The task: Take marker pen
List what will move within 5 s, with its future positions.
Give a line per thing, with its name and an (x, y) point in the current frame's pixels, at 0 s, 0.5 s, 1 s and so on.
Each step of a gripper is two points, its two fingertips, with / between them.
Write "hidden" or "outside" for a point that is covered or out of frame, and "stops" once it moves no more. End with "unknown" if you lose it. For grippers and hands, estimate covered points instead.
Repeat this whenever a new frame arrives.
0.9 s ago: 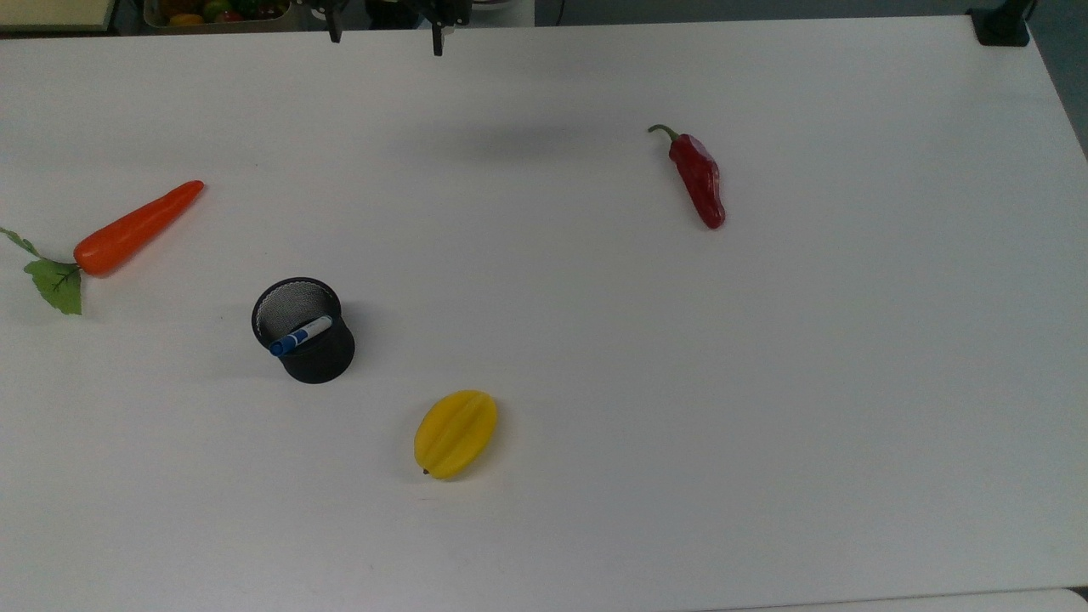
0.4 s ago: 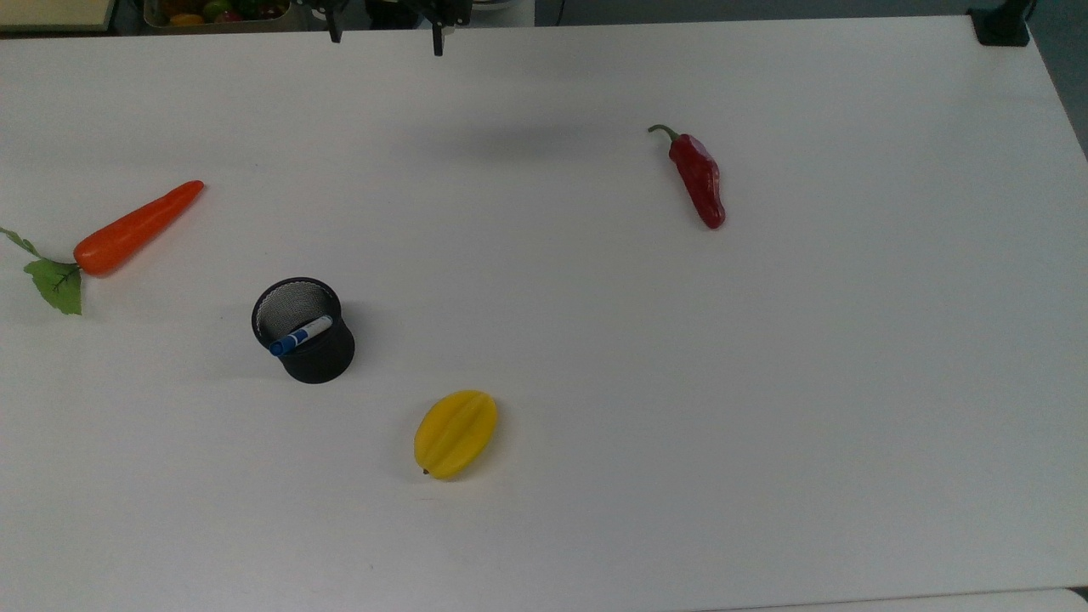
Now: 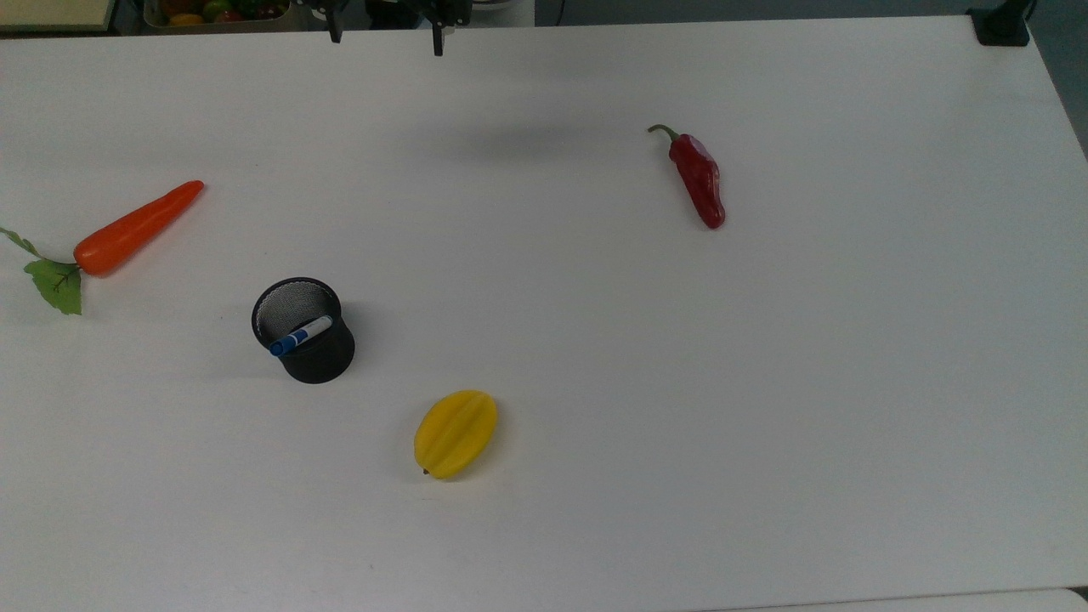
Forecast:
blue and white marker pen: (303, 335) (303, 335) (303, 335) (303, 335) (303, 335) (302, 335) (298, 335) (283, 330) (237, 263) (318, 222) (424, 205)
gripper: (342, 39)/(435, 50) (343, 39)/(435, 51) (302, 108)/(394, 123) (246, 207)/(336, 225) (222, 291)/(304, 310) (245, 344)/(296, 355) (262, 354)/(280, 358) (251, 352)/(267, 355) (190, 270)/(207, 275) (293, 241)/(310, 244) (440, 231)/(456, 232)

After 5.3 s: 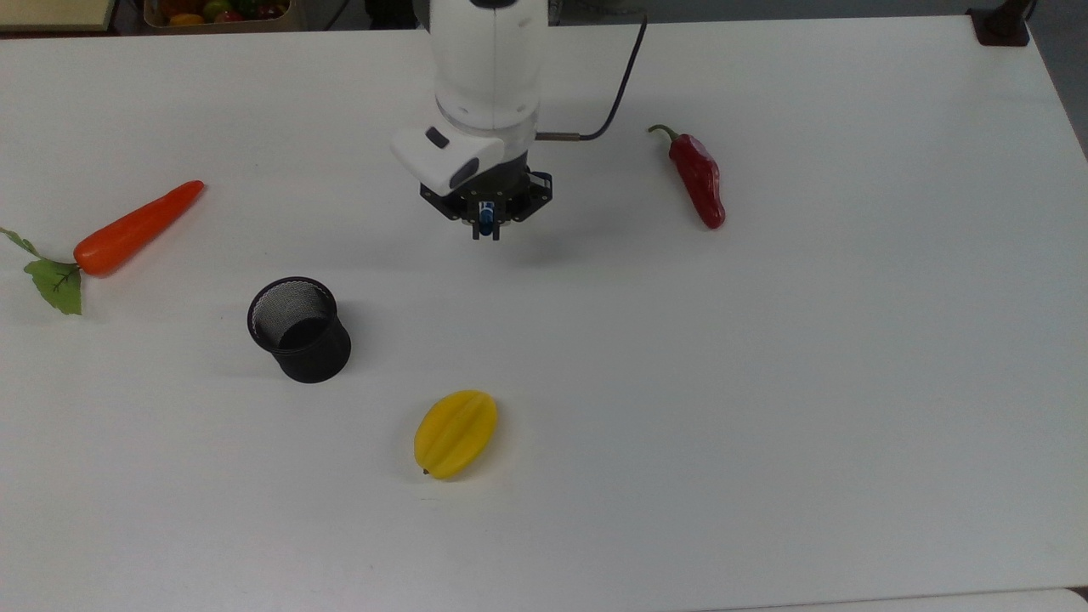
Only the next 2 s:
blue and white marker pen: (488, 195) (495, 243) stops
gripper: (479, 235)/(494, 235) (475, 241)/(513, 242) (435, 190)/(518, 195) (370, 83)/(460, 94) unknown

